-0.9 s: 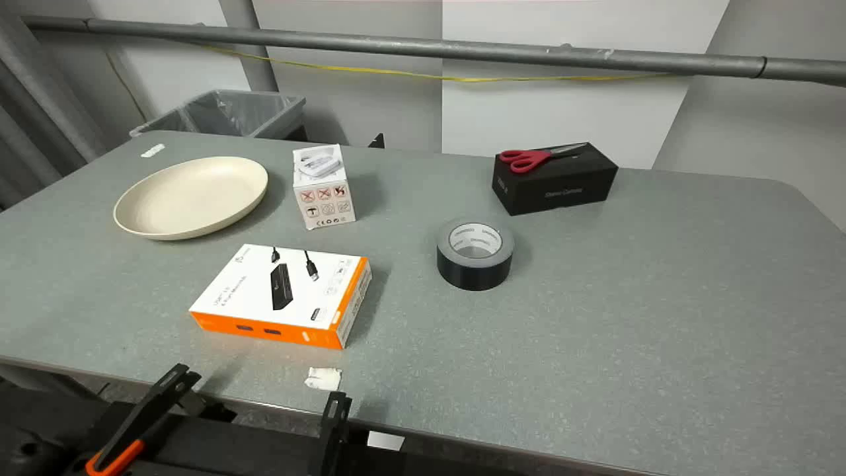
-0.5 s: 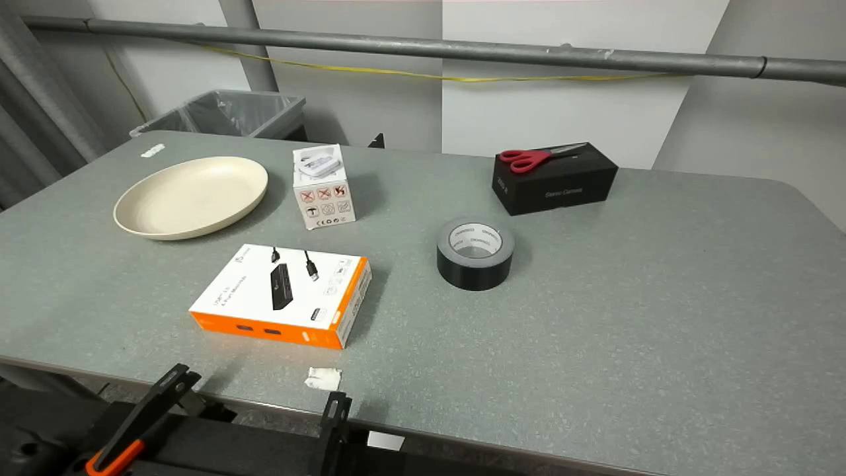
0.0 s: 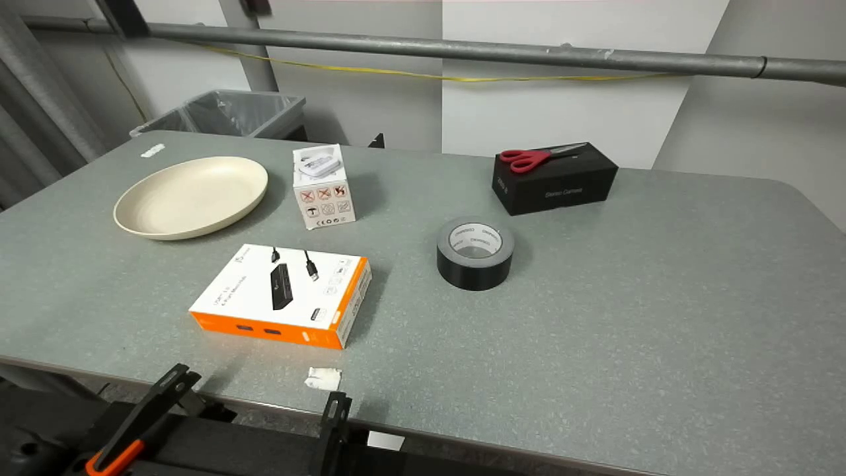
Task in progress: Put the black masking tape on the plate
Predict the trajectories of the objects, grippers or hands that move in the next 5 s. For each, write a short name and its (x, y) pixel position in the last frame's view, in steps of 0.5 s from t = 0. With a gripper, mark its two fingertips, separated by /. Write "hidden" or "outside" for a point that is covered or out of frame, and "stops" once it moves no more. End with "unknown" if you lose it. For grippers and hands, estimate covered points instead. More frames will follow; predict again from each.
black tape roll: (475, 253) (475, 253) (475, 253) (475, 253) (475, 253) (475, 253) (473, 251) (462, 238) (423, 206) (384, 174) (339, 147)
robot gripper: (135, 34)/(263, 13) (254, 156)/(355, 159) (282, 173)/(373, 178) (353, 213)/(420, 227) (397, 226)/(452, 241) (417, 224)/(466, 239) (428, 233)/(458, 242) (427, 226)/(441, 233) (386, 195)/(402, 201) (345, 164)/(362, 170) (298, 139)/(317, 143)

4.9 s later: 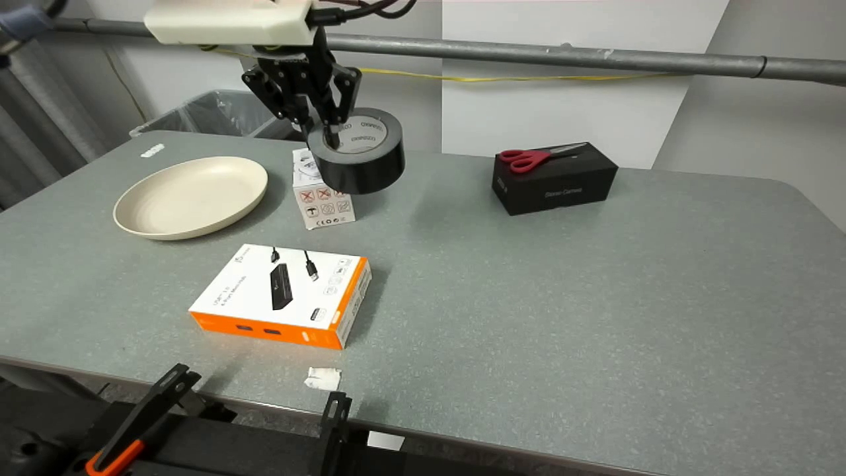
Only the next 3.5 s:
black tape roll: (356, 151) (295, 137) (234, 122) (185, 122) (189, 168) (200, 179) (204, 184) (206, 186)
robot gripper: (315, 141)/(333, 147) (253, 132)/(272, 134) (191, 122)/(210, 120) (142, 126)/(162, 122) (148, 173)/(167, 169) (162, 186)/(179, 180) (162, 186)/(187, 180) (148, 178)/(196, 171)

